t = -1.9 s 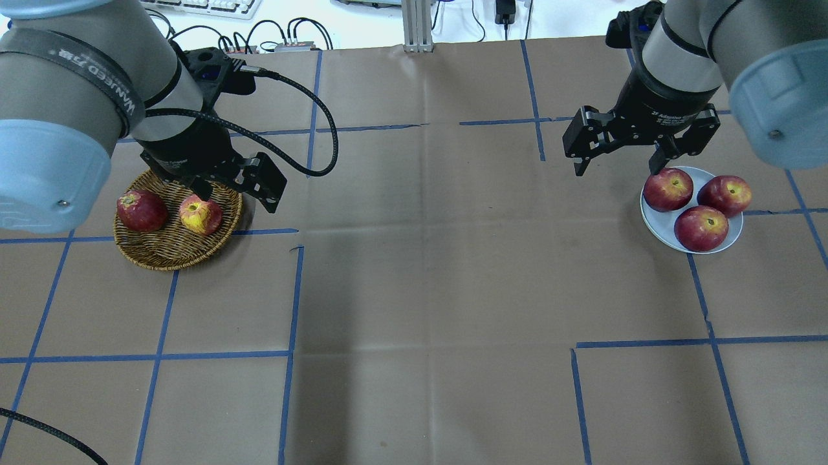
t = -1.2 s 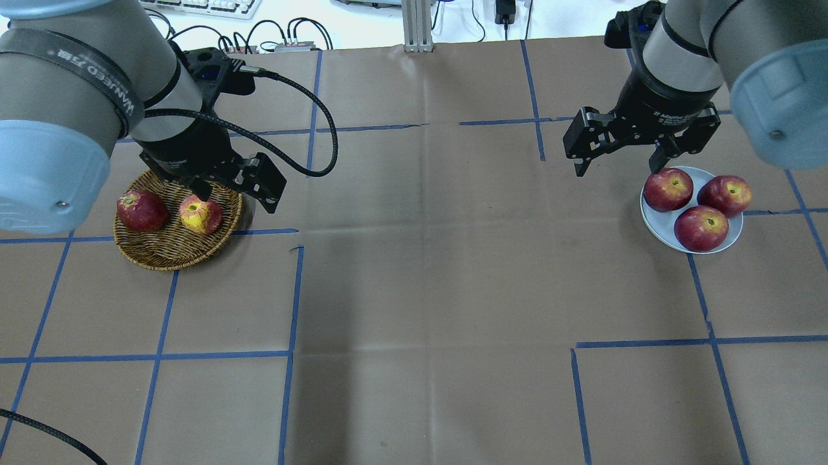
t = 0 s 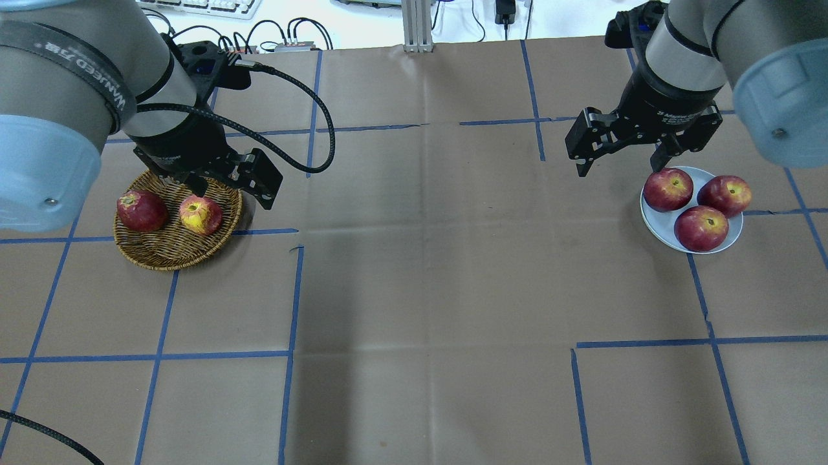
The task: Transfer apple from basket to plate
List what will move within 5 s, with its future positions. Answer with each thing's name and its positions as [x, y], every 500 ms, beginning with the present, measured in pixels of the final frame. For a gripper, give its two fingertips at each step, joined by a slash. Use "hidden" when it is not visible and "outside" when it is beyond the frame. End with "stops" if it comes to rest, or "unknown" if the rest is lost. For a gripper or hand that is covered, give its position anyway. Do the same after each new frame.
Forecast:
red-yellow apple: [201, 214] [201, 214] [201, 214] [201, 214] [201, 214] [201, 214] [201, 214] [203, 208] [253, 180] [333, 195] [411, 209]
robot's left gripper: [210, 194]/[271, 204] [210, 203]/[271, 213] [202, 198]/[257, 210] [179, 185]/[225, 198] [176, 182]/[215, 197] [177, 195]/[214, 208] [190, 209]/[222, 221] [194, 207]/[214, 215] [246, 179]/[270, 184] [347, 196]/[373, 200] [400, 206]/[425, 210]

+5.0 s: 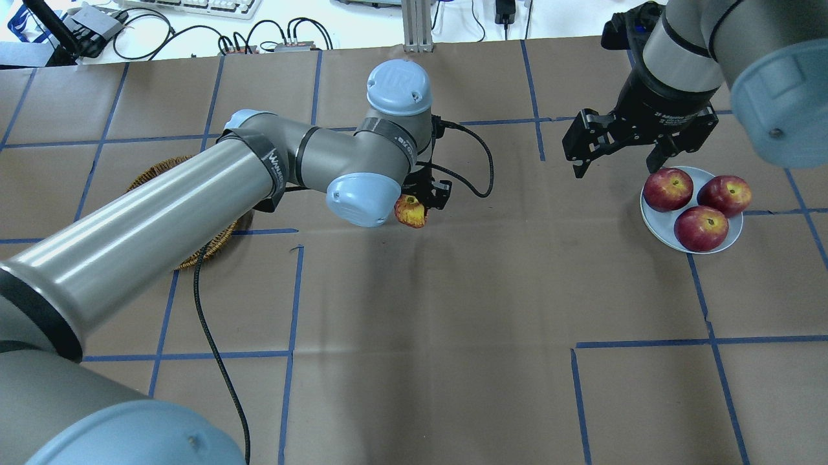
red-yellow apple: [410, 209] [421, 211] [431, 213] [431, 213] [431, 213] [431, 213] [431, 213] [431, 213] [431, 213] [441, 210] [507, 188]
robot's left gripper: [399, 206]/[424, 210] [415, 209]/[438, 213] [415, 211]/[444, 216] [403, 195]/[449, 203] [321, 169]/[377, 175] [193, 187]/[259, 194] [130, 195]/[199, 196] [162, 174]/[229, 179] [195, 174]/[260, 187] stops
robot's right gripper: [580, 171]/[647, 167] [580, 171]/[647, 167] [580, 171]/[647, 167] [580, 171]/[647, 167] [580, 171]/[647, 167] [567, 165]/[633, 161] [465, 174]/[524, 172] [415, 201]/[467, 202] [411, 208]/[456, 208] [415, 214]/[457, 214] [428, 204]/[452, 204]

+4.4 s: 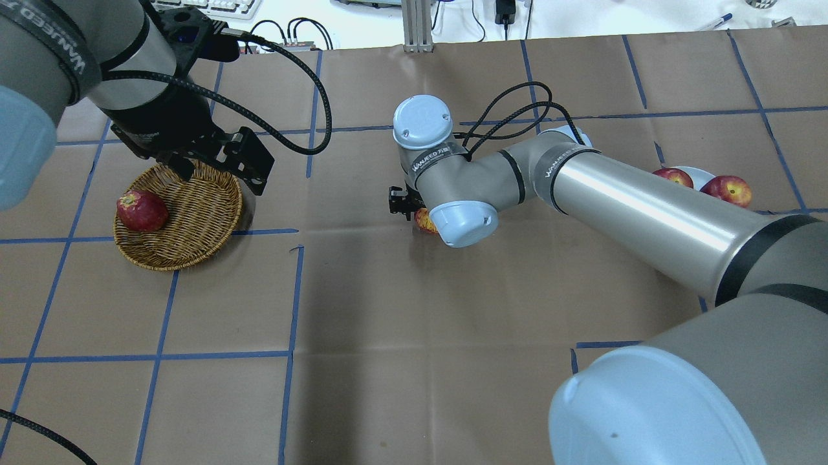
red-yellow apple: [431, 213] [496, 191] [562, 169] [637, 158] [714, 178] [728, 189] [725, 191] [721, 189] [718, 187] stops
robot's right gripper: [414, 213]/[457, 213] [426, 208]/[450, 208] [487, 167]/[514, 166] [621, 161]/[650, 158] [699, 182]/[725, 177] [703, 189]/[728, 184] [699, 194]/[724, 189] [695, 189]/[736, 181] [700, 154]/[751, 143] [646, 145]/[707, 139] [587, 161]/[653, 156]

